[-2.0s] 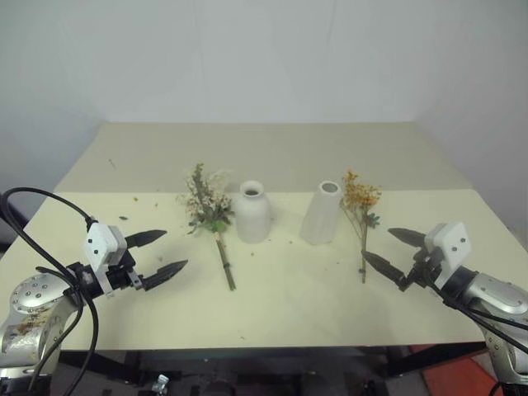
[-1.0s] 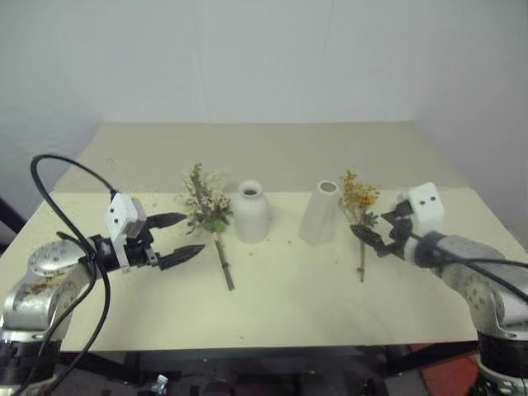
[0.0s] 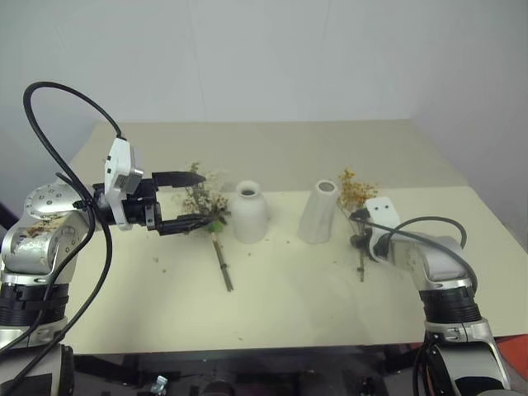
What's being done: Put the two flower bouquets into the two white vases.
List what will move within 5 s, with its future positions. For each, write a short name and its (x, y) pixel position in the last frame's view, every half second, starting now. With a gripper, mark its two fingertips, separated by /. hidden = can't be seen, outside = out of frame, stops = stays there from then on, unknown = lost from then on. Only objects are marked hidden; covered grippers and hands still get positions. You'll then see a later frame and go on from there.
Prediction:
yellow flower bouquet: (361, 213) (365, 185) (350, 105) (332, 71) (333, 72) (339, 78) (336, 93) (323, 116) (343, 152) (347, 151) (350, 151)
left gripper: (206, 179)/(213, 219) (205, 173)/(216, 211) (206, 168)/(219, 202) (206, 165)/(220, 197) (206, 165)/(220, 197) (208, 167)/(223, 199) (208, 167)/(223, 200) (208, 167)/(223, 200) (208, 167)/(224, 200) (215, 188)/(226, 213) (221, 209)/(229, 226)
right gripper: (351, 217)/(351, 240) (358, 213)/(355, 216) (343, 148)/(338, 149) (325, 122)/(320, 122) (328, 123)/(323, 123) (332, 133)/(328, 133) (330, 148)/(325, 148) (331, 163)/(317, 161) (363, 173)/(329, 181) (344, 186)/(318, 204) (324, 198)/(307, 226)

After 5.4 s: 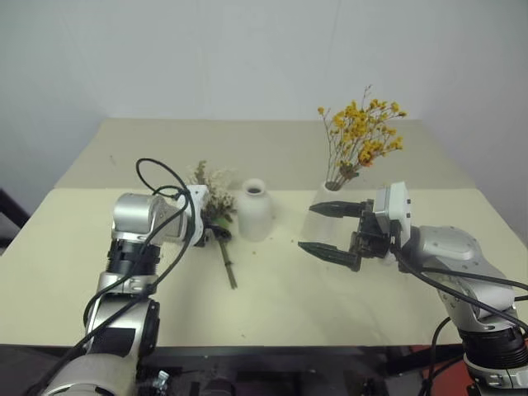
white and pink flower bouquet: (214, 212) (197, 199) (182, 150) (200, 60) (226, 62) (251, 64) (252, 69) (254, 79) (258, 107) (268, 132) (266, 137)
left gripper: (227, 226)/(231, 237) (205, 220)/(208, 226) (188, 182)/(191, 186) (207, 105)/(212, 107) (231, 107)/(236, 110) (256, 110)/(261, 112) (257, 112)/(262, 115) (258, 122)/(263, 125) (254, 148)/(266, 155) (227, 157)/(250, 173) (176, 177)/(200, 196)
right gripper: (309, 208)/(298, 243) (307, 210)/(296, 246) (308, 210)/(297, 245) (313, 202)/(299, 233) (317, 200)/(300, 229) (320, 197)/(301, 224) (319, 196)/(299, 223) (319, 194)/(299, 221) (318, 194)/(298, 220) (317, 195)/(297, 222) (318, 198)/(299, 226)

